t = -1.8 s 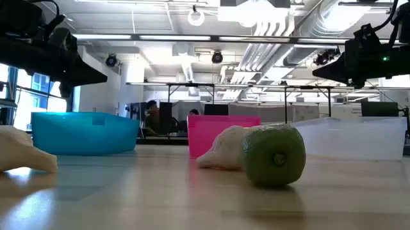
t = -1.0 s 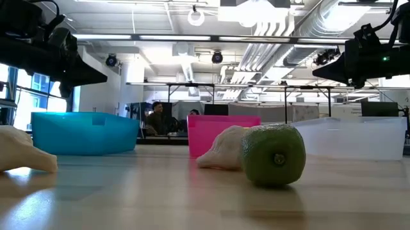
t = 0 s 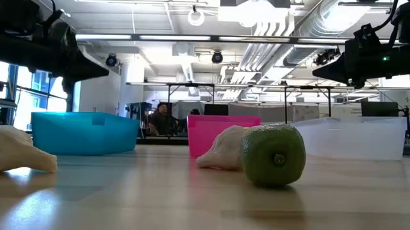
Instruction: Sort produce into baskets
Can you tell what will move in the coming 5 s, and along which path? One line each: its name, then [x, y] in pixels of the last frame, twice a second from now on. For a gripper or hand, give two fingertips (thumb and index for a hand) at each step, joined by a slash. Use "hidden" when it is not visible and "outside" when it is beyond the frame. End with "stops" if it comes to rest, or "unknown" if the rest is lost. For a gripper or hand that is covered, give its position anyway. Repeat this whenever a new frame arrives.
human hand: outside outside outside outside outside [59, 0]/[53, 13] [76, 40]/[74, 73] [103, 76]/[100, 121] [131, 113]/[119, 149] [138, 142]/[128, 170] outside
robot's left gripper: [109, 72]/[109, 72] [116, 56]/[116, 56] [152, 51]/[152, 51] [189, 72]/[189, 72] [207, 92]/[207, 92] [207, 113]/[208, 112] [207, 126]/[208, 125] [211, 127]/[212, 128] [214, 131]/[216, 131] [213, 139]/[213, 140] [211, 131]/[212, 131]

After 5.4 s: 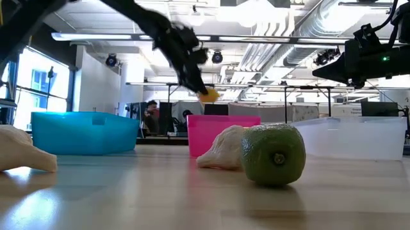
yellow lemon: [208, 95] [168, 40] [110, 50] [96, 96] hidden hidden hidden hidden hidden hidden hidden
robot's left gripper: [203, 93]/[205, 92] [159, 38]/[163, 34] [92, 48]/[99, 45] [95, 117]/[102, 117] [94, 132]/[102, 133] [88, 133]/[105, 133] [113, 104]/[127, 100] [158, 62]/[158, 61] [175, 55]/[175, 55] [174, 60]/[174, 60] [172, 65]/[172, 65]
robot's right gripper: [313, 74]/[313, 74] [313, 74]/[313, 74] [313, 74]/[313, 74] [313, 74]/[313, 74] [313, 74]/[313, 74] [313, 74]/[313, 74] [313, 74]/[313, 74] [313, 74]/[313, 74] [314, 61]/[314, 61] [308, 80]/[310, 82] [300, 110]/[305, 109]

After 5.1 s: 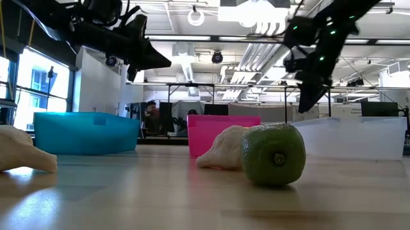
small orange: hidden hidden hidden hidden hidden [256, 111] [215, 79] [175, 64] [138, 77] [127, 100] hidden
robot's left gripper: [172, 65]/[172, 65] [172, 65]/[172, 65] [170, 69]/[170, 69] [170, 70]/[170, 70] [167, 67]/[167, 67] [154, 65]/[154, 65] [139, 65]/[139, 65] [135, 64]/[135, 64] [131, 62]/[131, 62] stops
robot's right gripper: [299, 115]/[304, 113] [292, 134]/[292, 130] [296, 140]/[298, 137] [292, 147]/[297, 144] [291, 149]/[293, 147] [259, 119]/[265, 120] [194, 64]/[203, 77] [163, 56]/[173, 70] [119, 79]/[132, 90] [116, 104]/[130, 114] [113, 102]/[134, 117]

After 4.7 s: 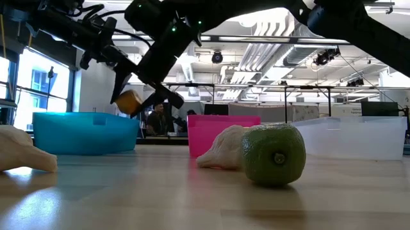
yellow lemon: hidden hidden hidden hidden hidden hidden hidden hidden hidden [148, 57] [97, 69]
robot's left gripper: [129, 61]/[129, 61] [129, 61]/[129, 61] [130, 60]/[130, 60] [131, 59]/[131, 59] [130, 61]/[130, 61] [129, 65]/[129, 65] [129, 65]/[129, 65] [128, 66]/[128, 66] [128, 66]/[128, 66] [129, 66]/[129, 66] [127, 69]/[127, 69]
robot's right gripper: [114, 103]/[132, 116] [114, 103]/[134, 117] [122, 99]/[122, 99] [125, 96]/[125, 96] [204, 50]/[204, 50] [262, 97]/[254, 100] [233, 113]/[207, 113] [267, 161]/[236, 158] [227, 121]/[216, 122] [109, 37]/[116, 46] [90, 65]/[99, 73]

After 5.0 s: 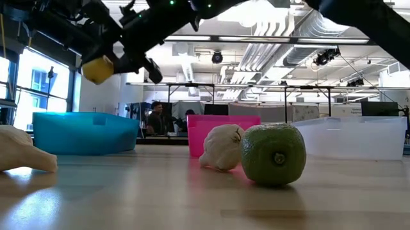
robot's left gripper: [127, 69]/[127, 69] [127, 69]/[127, 69] [127, 69]/[127, 69] [126, 71]/[126, 71] [128, 69]/[128, 69] [129, 67]/[129, 67] [124, 60]/[124, 60] [106, 47]/[106, 47] outside outside outside
robot's right gripper: [90, 65]/[99, 73] [100, 92]/[109, 99] [101, 105]/[113, 113] [95, 104]/[115, 118] [109, 79]/[110, 79] [162, 77]/[162, 77] [285, 61]/[285, 61] [330, 65]/[330, 65] [344, 68]/[344, 68] [345, 69]/[345, 69] [348, 72]/[348, 72]

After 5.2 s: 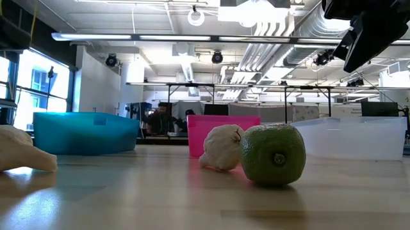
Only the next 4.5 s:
yellow lemon: hidden hidden hidden hidden [58, 60] [103, 104] [106, 115] hidden hidden hidden
robot's left gripper: outside outside outside outside [88, 72]/[99, 68] [100, 110]/[110, 107] [99, 119]/[116, 115] [106, 113]/[121, 108] [141, 66]/[141, 66] [148, 51]/[148, 51]
robot's right gripper: [348, 72]/[348, 72] [349, 73]/[349, 73] [350, 73]/[350, 73] [350, 74]/[350, 74] [350, 74]/[350, 74] [349, 74]/[349, 74] [345, 74]/[345, 74] [345, 74]/[345, 74] [359, 69]/[359, 69] outside

